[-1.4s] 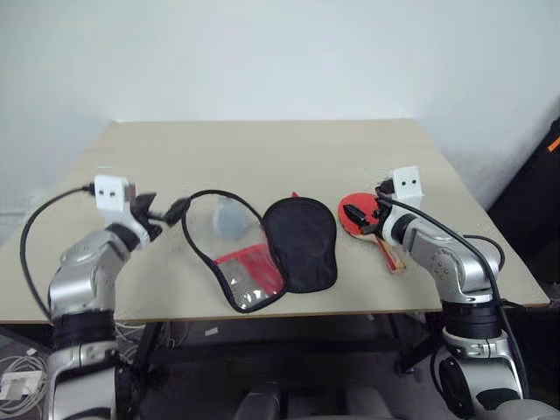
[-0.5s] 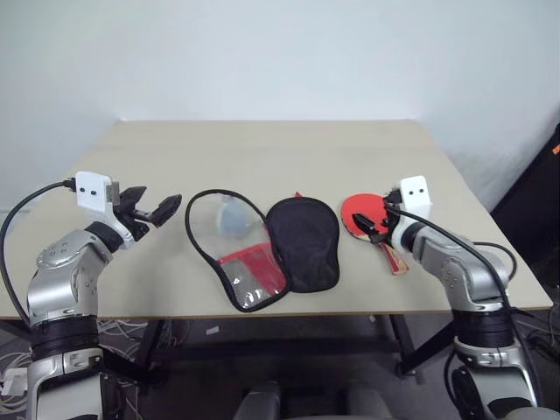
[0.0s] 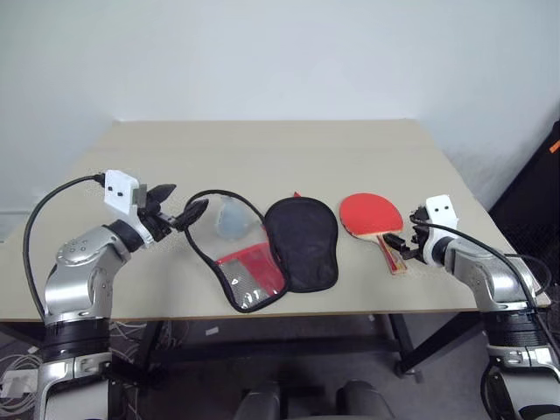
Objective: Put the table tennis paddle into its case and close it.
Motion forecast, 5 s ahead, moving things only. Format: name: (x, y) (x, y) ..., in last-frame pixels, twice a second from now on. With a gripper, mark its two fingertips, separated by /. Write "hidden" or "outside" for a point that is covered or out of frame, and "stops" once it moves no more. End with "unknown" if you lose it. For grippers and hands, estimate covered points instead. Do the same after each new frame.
red table tennis paddle: (373, 224) (350, 213) (326, 201) (294, 200) (299, 215) (302, 226) (301, 226) (313, 229) stops
red and black paddle case: (263, 248) (263, 248) (263, 248) (263, 248) (263, 248) (262, 247) (262, 247) (274, 243) stops
blue and white plush zipper charm: (232, 219) (232, 219) (232, 219) (232, 219) (232, 219) (232, 219) (232, 219) (243, 217) (244, 216) (239, 218) (236, 219)
left gripper: (176, 185)/(208, 200) (178, 185)/(210, 200) (180, 185)/(212, 200) (182, 185)/(213, 200) (183, 186)/(214, 201) (184, 186)/(215, 201) (184, 190)/(215, 205) (185, 191)/(217, 206) (187, 195)/(218, 210) (187, 196)/(219, 211) (186, 202)/(213, 213)
right gripper: (383, 235)/(409, 218) (360, 230)/(380, 217) (337, 225)/(351, 217) (309, 229)/(318, 224) (310, 239)/(319, 234) (309, 245)/(319, 240) (308, 245)/(319, 240) (316, 248)/(325, 242) (314, 245)/(322, 239) (304, 231)/(324, 224) (317, 229)/(343, 218)

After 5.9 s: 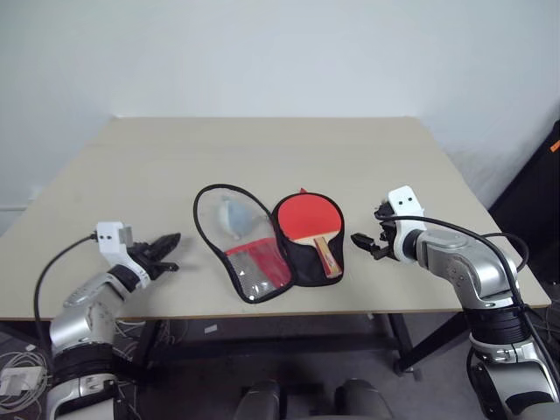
red table tennis paddle: (311, 227) (311, 227) (311, 227) (311, 227) (314, 227) (317, 228) (317, 228) (317, 228) (323, 239) (332, 258) (337, 270)
red and black paddle case: (270, 241) (298, 234) (307, 235) (309, 236) (313, 237) (316, 237) (317, 236) (317, 236) (322, 249) (332, 269) (337, 282)
blue and white plush zipper charm: (236, 219) (236, 219) (236, 219) (236, 219) (242, 218) (245, 218) (245, 218) (245, 218) (251, 220) (261, 224) (267, 230)
left gripper: (169, 236)/(181, 234) (274, 235)/(285, 236) (292, 243)/(302, 244) (285, 264)/(294, 264) (292, 267)/(300, 267) (307, 258)/(315, 259) (314, 257)/(321, 257) (311, 264)/(317, 263) (314, 281)/(319, 280) (321, 304)/(327, 302) (330, 319)/(337, 317)
right gripper: (351, 236)/(377, 220) (361, 221)/(390, 210) (372, 214)/(400, 204) (372, 217)/(402, 205) (365, 220)/(395, 210) (361, 218)/(390, 210) (359, 216)/(388, 209) (357, 210)/(387, 203) (350, 210)/(380, 202) (340, 217)/(370, 207) (325, 217)/(353, 205)

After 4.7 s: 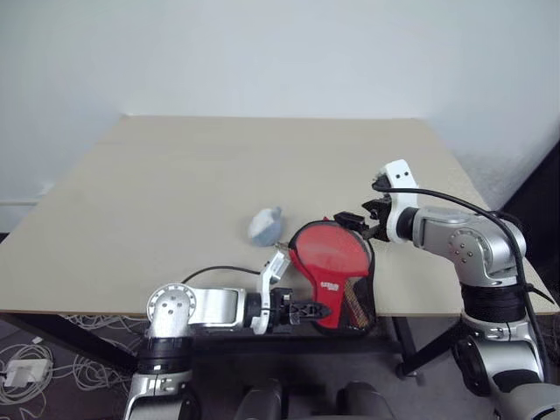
red table tennis paddle: (335, 265) (339, 273) (339, 281) stops
red and black paddle case: (334, 276) (339, 285) (339, 294) stops
blue and white plush zipper charm: (265, 227) (269, 232) (271, 235) (271, 235) (271, 235) (271, 235) (271, 235) (272, 235) (273, 234) (273, 226) (283, 208)
left gripper: (325, 312)/(332, 311) (333, 324)/(341, 322) (321, 324)/(330, 325) (255, 210)/(268, 210) (262, 211)/(282, 215) (265, 216)/(281, 216) (267, 220)/(277, 214) (270, 224)/(278, 220) (272, 229)/(279, 225) (272, 223)/(278, 219) (283, 206)/(288, 202)
right gripper: (333, 216)/(361, 205) (319, 217)/(347, 205) (307, 218)/(334, 206) (310, 222)/(336, 207) (318, 239)/(330, 229) (319, 246)/(326, 240) (318, 255)/(324, 250) stops

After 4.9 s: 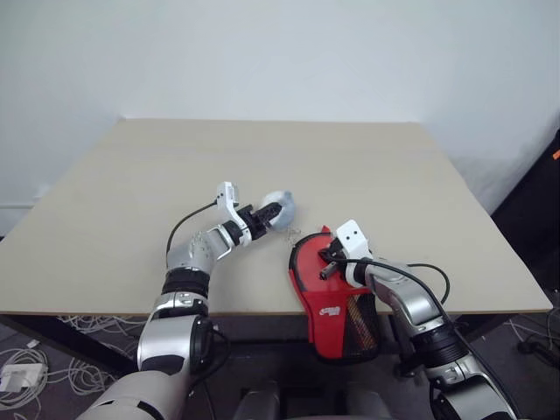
blue and white plush zipper charm: (277, 211) (308, 198) (321, 219) (331, 236) (338, 243) (327, 242) (327, 242) (327, 242) (326, 238) (319, 229) (315, 223)
left gripper: (277, 208)/(282, 205) (308, 196)/(313, 192) (324, 220)/(329, 217) (339, 240)/(346, 238) (342, 229)/(354, 238) (308, 181)/(318, 182) (290, 230)/(299, 232) (288, 246)/(296, 249) (291, 249)/(299, 252) (312, 253)/(321, 254) (323, 260)/(331, 258)
right gripper: (318, 253)/(324, 249) (318, 253)/(324, 249) (321, 257)/(327, 253) (326, 264)/(333, 259) (343, 259)/(351, 255) (347, 256)/(355, 251) (335, 253)/(356, 226) (323, 252)/(343, 229) (328, 240)/(337, 231) (321, 230)/(328, 225) (317, 223)/(324, 218)

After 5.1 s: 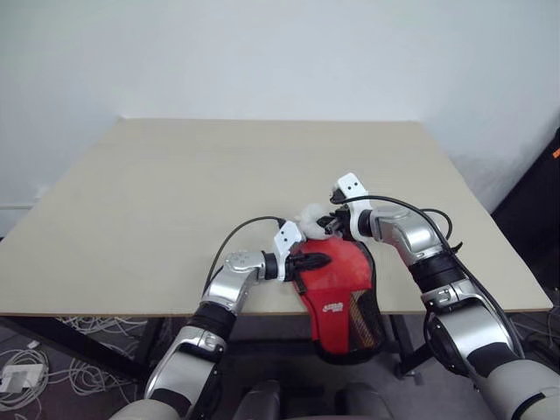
red table tennis paddle: (338, 278) (339, 278) (339, 278) (343, 278) (350, 276) (349, 276) (349, 276) (349, 276) (349, 276) (351, 278) (355, 279)
red and black paddle case: (338, 294) (339, 294) (339, 294) (343, 292) (348, 291) (347, 291) (347, 291) (347, 291) (347, 291) (349, 292) (353, 294)
blue and white plush zipper charm: (315, 221) (315, 217) (332, 207) (361, 206) (384, 211) (381, 215) (381, 215) (381, 215) (384, 217) (400, 236) (419, 255)
left gripper: (324, 262)/(332, 259) (326, 263)/(333, 261) (326, 263)/(333, 261) (327, 263)/(335, 261) (329, 262)/(337, 260) (338, 251)/(347, 253) (353, 252)/(362, 254) (350, 259)/(358, 257) (349, 261)/(357, 259) (349, 262)/(357, 260) (350, 265)/(358, 263)
right gripper: (317, 221)/(324, 217) (317, 218)/(324, 213) (333, 205)/(339, 201) (363, 205)/(370, 200) (387, 209)/(394, 205) (385, 214)/(392, 209) (383, 214)/(390, 210) (383, 215)/(390, 211) (387, 217)/(394, 212) (402, 236)/(409, 231) (423, 258)/(430, 252)

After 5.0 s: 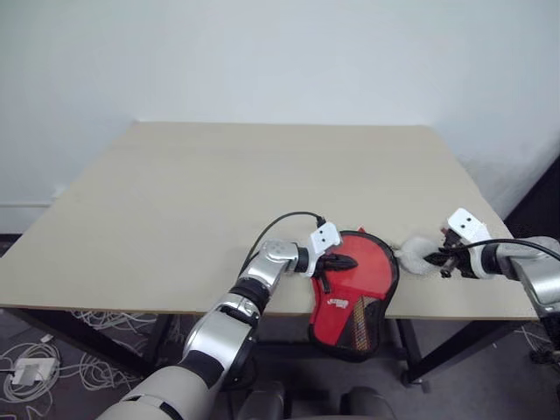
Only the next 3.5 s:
blue and white plush zipper charm: (419, 255) (434, 281) (426, 322) (417, 373) (405, 389) (395, 401) (381, 401) (378, 404)
left gripper: (350, 265)/(358, 263) (351, 266)/(359, 264) (351, 266)/(359, 264) (351, 268)/(359, 266) (350, 268)/(358, 266) (349, 267)/(357, 266) (339, 258)/(348, 263) (308, 230)/(319, 253)
right gripper: (423, 258)/(430, 252) (440, 283)/(446, 272) (431, 325)/(437, 309) (424, 378)/(429, 360) (416, 396)/(413, 373) (418, 409)/(403, 372) (418, 369)/(408, 306) (388, 238)/(408, 211)

